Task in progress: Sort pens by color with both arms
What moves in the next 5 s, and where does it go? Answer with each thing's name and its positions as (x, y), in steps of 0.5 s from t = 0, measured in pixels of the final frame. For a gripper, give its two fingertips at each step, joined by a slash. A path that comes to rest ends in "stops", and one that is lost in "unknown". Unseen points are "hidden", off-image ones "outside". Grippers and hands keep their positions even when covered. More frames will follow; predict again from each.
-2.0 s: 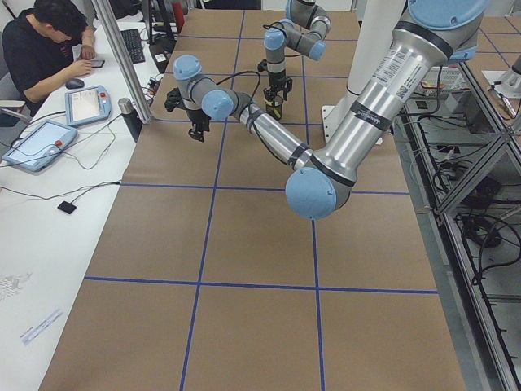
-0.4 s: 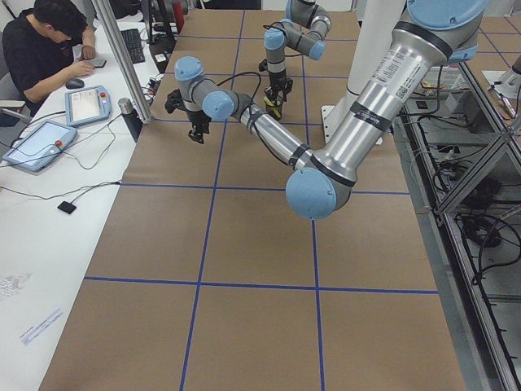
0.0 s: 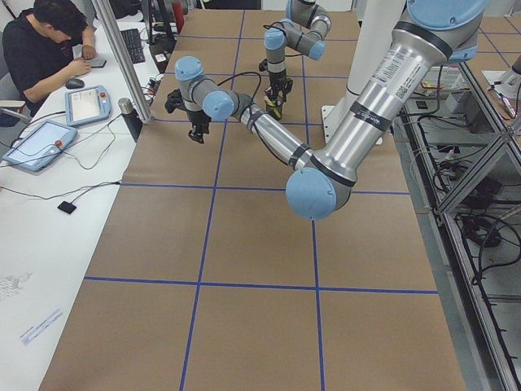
green highlighter pen: (274, 108) (275, 107) (275, 107) (275, 106) (274, 103) (272, 98) (262, 93) (251, 89) hidden hidden hidden
robot's left gripper: (201, 143)/(206, 134) (201, 143)/(207, 134) (202, 144)/(208, 134) (203, 144)/(208, 135) (203, 145)/(208, 136) (204, 145)/(209, 136) (207, 151)/(212, 143) (208, 156)/(213, 147) (215, 159)/(220, 150) (220, 163)/(225, 154) (221, 166)/(225, 156)
robot's right gripper: (276, 106)/(284, 102) (277, 105)/(284, 102) (278, 105)/(283, 102) (279, 104)/(282, 102) (279, 101)/(282, 99) (276, 92)/(279, 91) (275, 86)/(278, 85) (263, 82)/(265, 81) (247, 90)/(249, 88) (237, 101)/(238, 99) (235, 110)/(235, 107)

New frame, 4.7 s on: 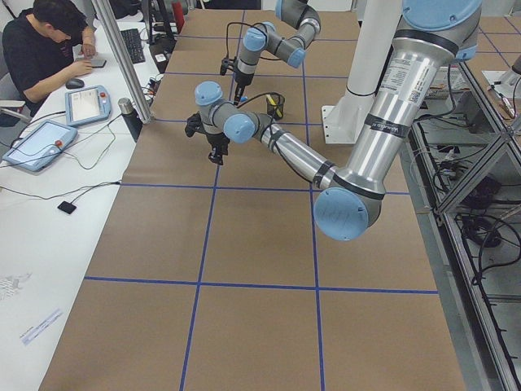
robot's left gripper: (221, 164)/(225, 155) (221, 166)/(225, 157) (221, 166)/(225, 157) (221, 165)/(225, 156) (220, 154)/(225, 145) (231, 131)/(234, 121) (253, 113)/(254, 105) (269, 103)/(271, 95) (271, 94)/(274, 87) (263, 96)/(266, 89) (266, 97)/(269, 90)
robot's right gripper: (235, 105)/(236, 103) (235, 112)/(236, 109) (236, 113)/(236, 110) (236, 114)/(237, 103) (238, 91)/(238, 79) (238, 66)/(236, 56) (233, 47)/(231, 38) stops

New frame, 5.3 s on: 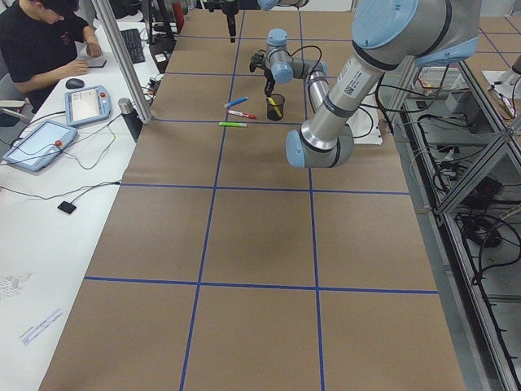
yellow highlighter pen: (274, 106) (274, 106) (274, 106) (274, 106) (274, 106) (274, 106) (274, 106) (273, 101) (272, 97) (259, 92) (246, 88)
robot's left gripper: (268, 97)/(271, 90) (267, 96)/(270, 90) (265, 97)/(268, 91) (265, 98)/(267, 93) (265, 98)/(267, 94) (265, 100)/(267, 95) (265, 99)/(267, 96) (264, 97)/(265, 95) (262, 89)/(263, 87) (257, 79)/(258, 76) (239, 75)/(240, 72)

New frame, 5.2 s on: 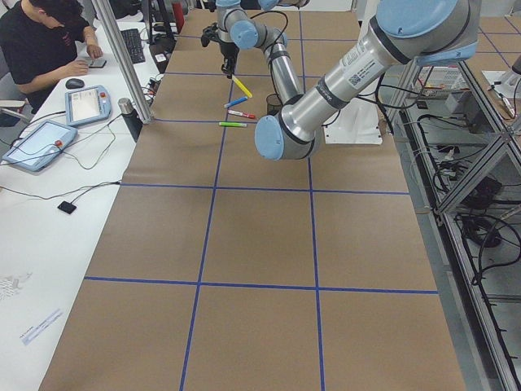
yellow highlighter pen: (242, 86) (225, 103) (224, 114) (234, 122) (236, 124) (237, 125) (238, 126) (239, 126) (238, 128) (237, 131) (236, 132)
robot's left gripper: (230, 78)/(232, 76) (210, 96)/(211, 94) (206, 111)/(207, 108) (219, 118)/(220, 116) (226, 122)/(227, 119) (225, 122)/(225, 120) (225, 122)/(226, 119) (227, 122)/(227, 120) (225, 122)/(227, 116) (218, 118)/(221, 104) (211, 128)/(215, 111)

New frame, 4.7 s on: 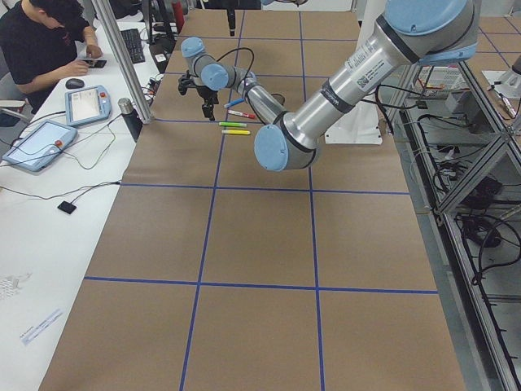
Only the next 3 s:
robot's left gripper: (213, 120)/(217, 105) (209, 136)/(214, 119) (197, 158)/(204, 139) (180, 186)/(192, 166) (180, 204)/(193, 182) (201, 213)/(213, 189) (223, 226)/(233, 201)
robot's right gripper: (233, 37)/(231, 28) (230, 33)/(229, 24) (220, 29)/(220, 20) (213, 25)/(214, 17) (223, 16)/(223, 10) (237, 13)/(237, 7) (245, 11)/(245, 5)

